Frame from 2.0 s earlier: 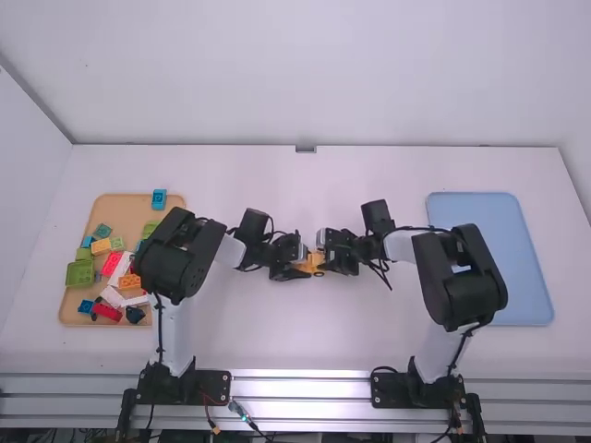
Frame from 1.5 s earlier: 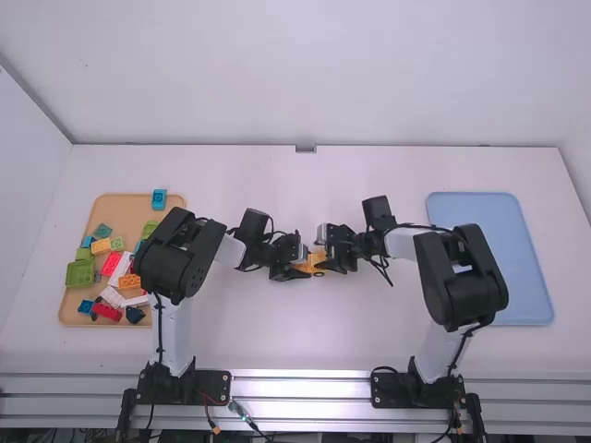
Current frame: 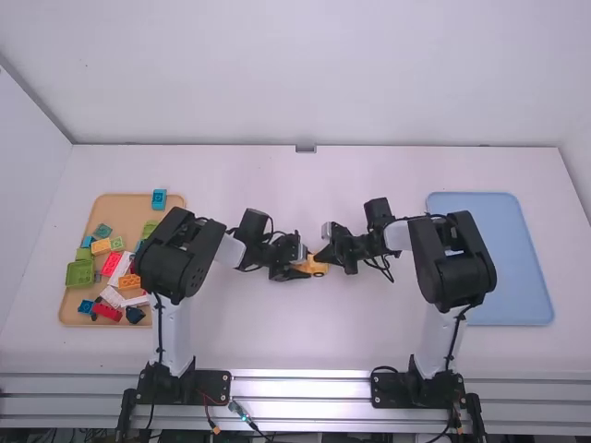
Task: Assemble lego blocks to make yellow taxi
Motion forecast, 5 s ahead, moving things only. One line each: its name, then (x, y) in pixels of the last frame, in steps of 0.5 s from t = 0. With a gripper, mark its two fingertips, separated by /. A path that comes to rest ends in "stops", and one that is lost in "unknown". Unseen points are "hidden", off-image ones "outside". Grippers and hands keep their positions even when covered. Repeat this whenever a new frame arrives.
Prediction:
robot's left gripper: (309, 255)/(309, 274) (310, 255)/(309, 274) (309, 248)/(308, 281) (263, 232)/(272, 259) (146, 210)/(179, 196) (92, 256)/(103, 225) (80, 255)/(93, 224) (95, 257)/(104, 234) (98, 256)/(106, 233) (100, 257)/(106, 237) (104, 258)/(108, 242)
robot's right gripper: (315, 260)/(315, 260) (319, 241)/(319, 229) (330, 244)/(338, 212) (328, 240)/(337, 207) (327, 234)/(336, 201) (327, 231)/(336, 197) stops

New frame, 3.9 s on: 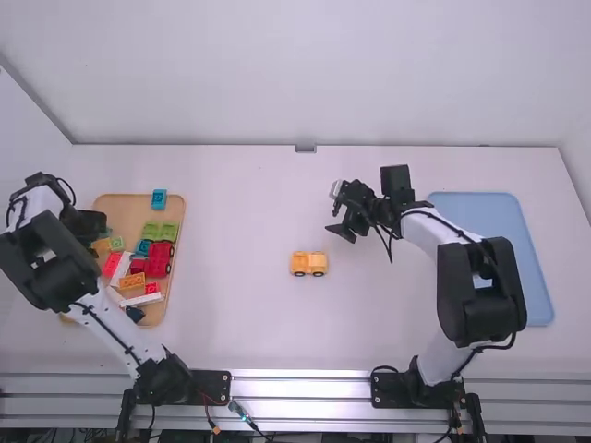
yellow lego brick: (101, 246) (101, 247) (101, 247) (102, 247) (101, 246) (100, 240) hidden (240, 191) (267, 194) (270, 192) (276, 193)
robot's left gripper: (95, 256)/(103, 233) (100, 256)/(107, 237) (104, 259)/(109, 243) (105, 255)/(107, 245) (105, 256)/(108, 246) (97, 244)/(100, 234) (138, 188)/(144, 180) (255, 192)/(260, 197) (272, 200)/(274, 207) (275, 193)/(277, 200) (275, 193)/(277, 200)
robot's right gripper: (326, 227)/(338, 194) (327, 228)/(338, 196) (327, 229)/(338, 196) (327, 230)/(338, 197) (327, 230)/(338, 198) (325, 226)/(337, 193) (297, 195)/(314, 166) (292, 185)/(296, 162) (284, 199)/(278, 181) (277, 199)/(272, 182) (270, 195)/(268, 187)

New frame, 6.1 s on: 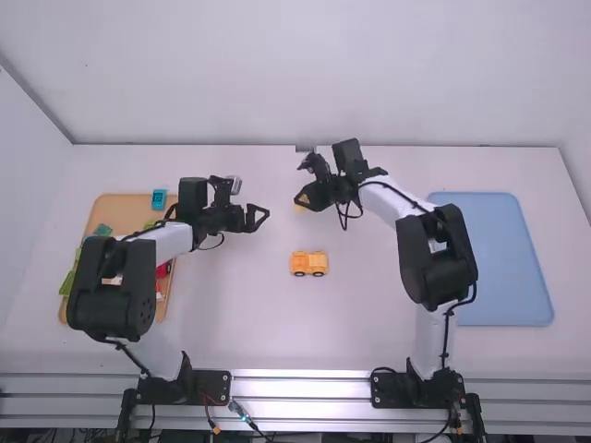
yellow lego brick: (302, 203) (294, 227) (287, 250) (275, 261) (270, 258) stops
robot's left gripper: (245, 210)/(269, 213) (195, 188)/(232, 194) (150, 210)/(197, 210) (132, 217)/(180, 210) (129, 216)/(175, 207) (135, 212)/(181, 206) (186, 199)/(224, 207) (244, 203)/(263, 231) (269, 239)/(268, 270) (269, 245)/(268, 269) (269, 255)/(270, 265)
robot's right gripper: (296, 198)/(302, 195) (271, 225)/(275, 218) (270, 249)/(272, 241) (267, 260)/(268, 252) (264, 258)/(264, 250) (263, 271)/(265, 239) (268, 225)/(281, 194) (321, 194)/(348, 168) (334, 203)/(365, 182) stops

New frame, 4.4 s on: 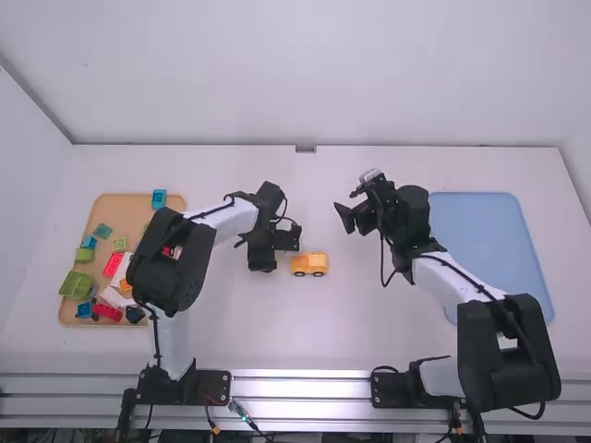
robot's left gripper: (268, 244)/(268, 271) (270, 255)/(269, 266) (268, 258)/(270, 266) (268, 253)/(276, 256) (257, 263)/(264, 257) (265, 274)/(267, 249) (249, 274)/(258, 243) (251, 210)/(285, 224) (275, 219)/(272, 250) (267, 239)/(258, 273) (267, 242)/(270, 275)

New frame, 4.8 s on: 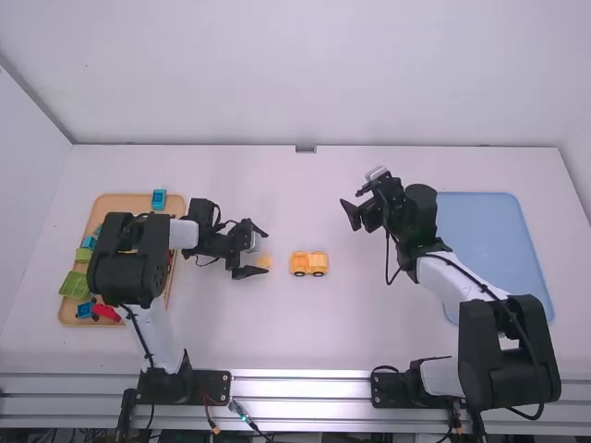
yellow lego brick: (263, 262) (263, 263) (263, 264) (264, 261) (267, 254) (272, 249) (285, 253) (295, 257) (297, 257) stops
robot's left gripper: (268, 236)/(267, 270) (266, 254)/(269, 274) (267, 261)/(268, 271) (265, 260)/(267, 269) (266, 247)/(268, 256) (276, 246)/(277, 256) (291, 250)/(291, 260) (297, 252)/(298, 262) (300, 252)/(300, 262) (303, 257)/(303, 267) (302, 256)/(302, 266)
robot's right gripper: (342, 200)/(373, 179) (341, 201)/(372, 180) (335, 211)/(363, 186) (335, 213)/(361, 188) (327, 256)/(342, 224) (315, 271)/(321, 236) (314, 278)/(318, 243) (309, 276)/(311, 247) (310, 273)/(311, 253) stops

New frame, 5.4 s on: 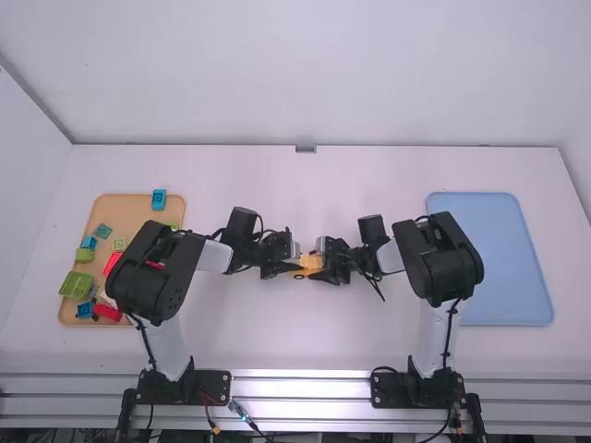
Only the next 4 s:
robot's left gripper: (302, 257)/(302, 267) (302, 258)/(302, 268) (302, 255)/(302, 264) (302, 256)/(302, 266) (303, 256)/(302, 267) (303, 254)/(302, 270) (303, 257)/(303, 266) (303, 248)/(304, 272) (301, 254)/(301, 255)

